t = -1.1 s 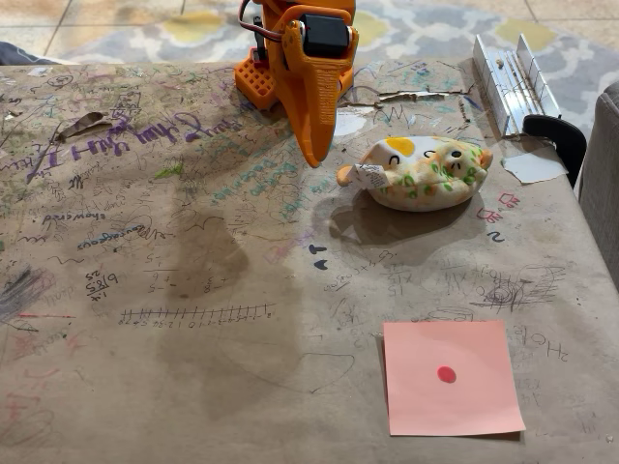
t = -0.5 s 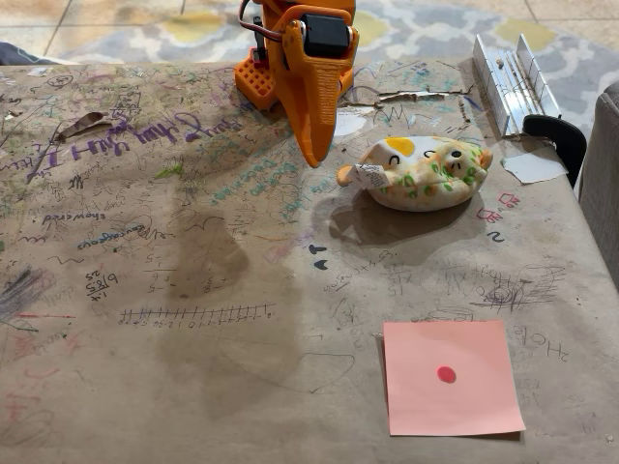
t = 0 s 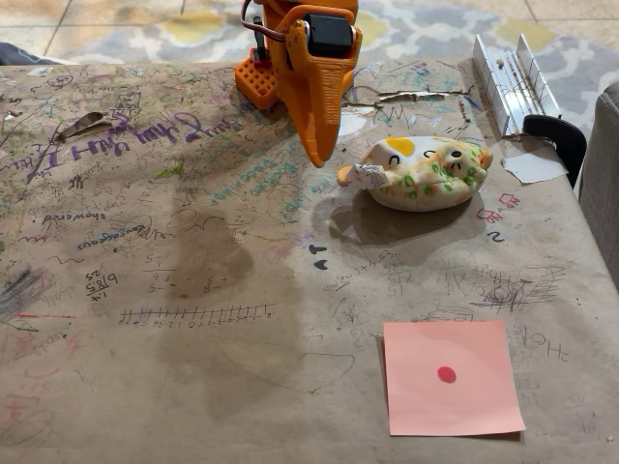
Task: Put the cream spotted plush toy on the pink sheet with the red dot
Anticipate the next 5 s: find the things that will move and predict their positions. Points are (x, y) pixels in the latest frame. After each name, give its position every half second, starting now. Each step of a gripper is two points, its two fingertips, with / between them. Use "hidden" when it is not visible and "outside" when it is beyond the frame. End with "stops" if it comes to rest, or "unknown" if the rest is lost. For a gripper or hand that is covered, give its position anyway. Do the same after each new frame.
orange robot gripper: (318, 166)/(322, 164) (318, 166)/(322, 164) (324, 161)/(344, 156) (334, 147)/(379, 136) (358, 121)/(437, 105) (385, 162)/(452, 158) (395, 161)/(428, 160) outside outside outside outside

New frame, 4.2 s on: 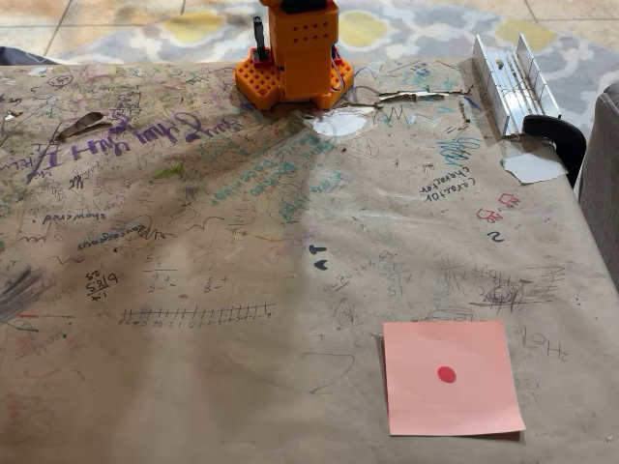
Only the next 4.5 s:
cream spotted plush toy: hidden hidden hidden (345, 163) (339, 163) (333, 162) hidden hidden hidden (469, 414)
orange robot gripper: outside outside outside (337, 148)/(423, 152) (328, 151)/(394, 156) (319, 154)/(365, 160) outside outside outside (407, 54)/(522, 21)

